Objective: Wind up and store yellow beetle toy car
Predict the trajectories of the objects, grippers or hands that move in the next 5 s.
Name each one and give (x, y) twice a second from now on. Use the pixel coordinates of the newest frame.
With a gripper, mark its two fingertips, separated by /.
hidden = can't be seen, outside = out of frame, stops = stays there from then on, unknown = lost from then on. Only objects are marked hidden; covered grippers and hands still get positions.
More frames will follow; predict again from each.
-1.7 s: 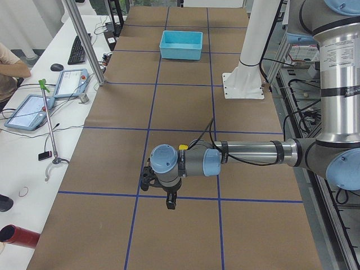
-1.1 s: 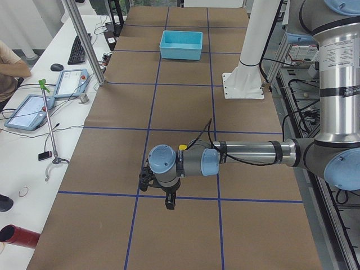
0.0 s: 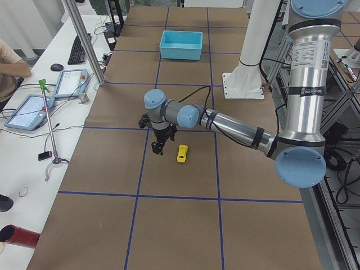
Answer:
robot's left gripper: (161, 155)/(172, 142) (170, 136)/(185, 131) (170, 133)/(185, 135) (174, 137)/(190, 139) (178, 140)/(194, 142) (181, 139)/(196, 141) (180, 144)/(195, 146) (180, 147)/(194, 149) stops

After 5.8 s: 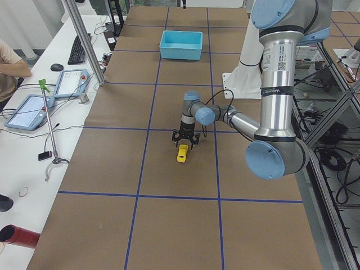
yellow beetle toy car: (182, 154) (183, 154) (180, 142) (177, 130) (174, 120) (173, 118) (175, 120) (177, 121) stops
robot's left gripper: (177, 147)/(191, 149) (178, 149)/(191, 151) (182, 146)/(190, 147) (176, 132)/(184, 133) (169, 115)/(177, 116) (170, 115)/(178, 116) (173, 117)/(180, 116) stops

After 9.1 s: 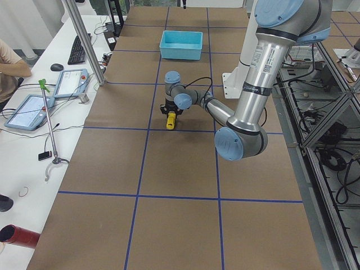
yellow beetle toy car: (171, 120) (171, 122) (172, 124) (173, 126) (174, 128) (173, 126) (172, 122) (172, 120) (173, 121) (174, 123) (174, 124)
robot's left gripper: (168, 118)/(176, 118) (168, 119)/(176, 120) (169, 121)/(177, 122) (170, 124)/(178, 124) (171, 126)/(178, 126) (169, 122)/(176, 122) (168, 118)/(175, 117) (168, 116)/(176, 116) (170, 118)/(177, 118) (171, 120)/(178, 120) (171, 121)/(179, 121)

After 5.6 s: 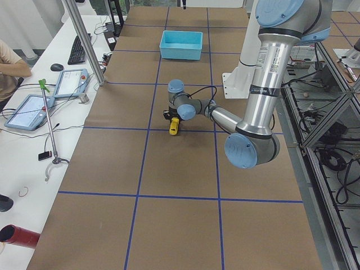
yellow beetle toy car: (174, 126) (175, 129) (176, 133) (177, 134) hidden hidden hidden hidden (197, 84) stops
robot's left gripper: (171, 123)/(179, 123) (172, 125)/(180, 126) (173, 129)/(181, 129) (174, 133)/(182, 133) (165, 134)/(179, 135) (162, 135)/(176, 136) (162, 136)/(177, 137) (163, 137)/(178, 138) (157, 141)/(173, 141) (149, 153)/(165, 148) (148, 166)/(161, 154)

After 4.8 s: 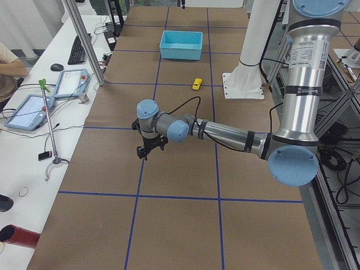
robot's left gripper: (146, 159)/(162, 151) (152, 178)/(162, 162) (161, 197)/(166, 176) (164, 196)/(168, 175) stops
robot's right gripper: (185, 11)/(184, 8) (179, 7)/(177, 3) (175, 12)/(171, 8) (189, 31)/(180, 28) (203, 57)/(192, 54) (205, 73)/(193, 69) (202, 79)/(191, 75) (201, 84)/(190, 80) (205, 86)/(194, 82) (204, 87)/(195, 83) (201, 85)/(195, 83)

